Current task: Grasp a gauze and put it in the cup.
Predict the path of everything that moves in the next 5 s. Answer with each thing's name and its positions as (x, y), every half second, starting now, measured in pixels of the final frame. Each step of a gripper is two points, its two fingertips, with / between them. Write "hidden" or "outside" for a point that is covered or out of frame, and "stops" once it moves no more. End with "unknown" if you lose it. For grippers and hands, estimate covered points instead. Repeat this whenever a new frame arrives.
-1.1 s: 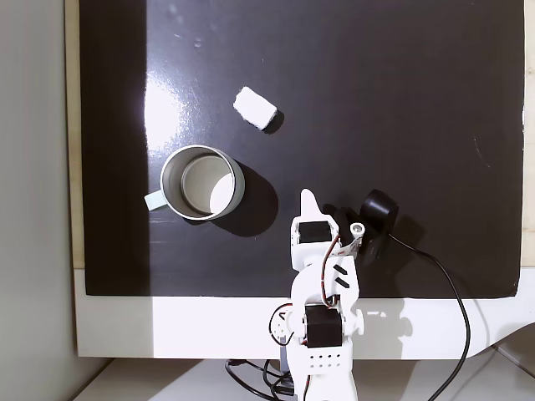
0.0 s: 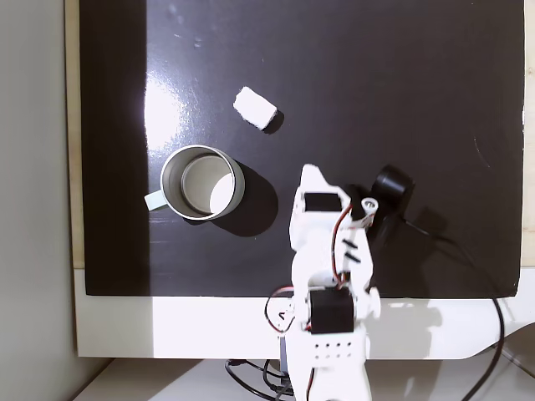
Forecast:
white robot gripper: (308, 165)/(310, 169) (327, 101)/(325, 107) (318, 75)/(310, 91) (283, 77)/(271, 105) (266, 87)/(252, 117) (259, 93)/(246, 120) (260, 98)/(250, 117) (261, 99)/(252, 115) (225, 120)/(222, 138) (193, 155)/(197, 174) (184, 153)/(194, 184)

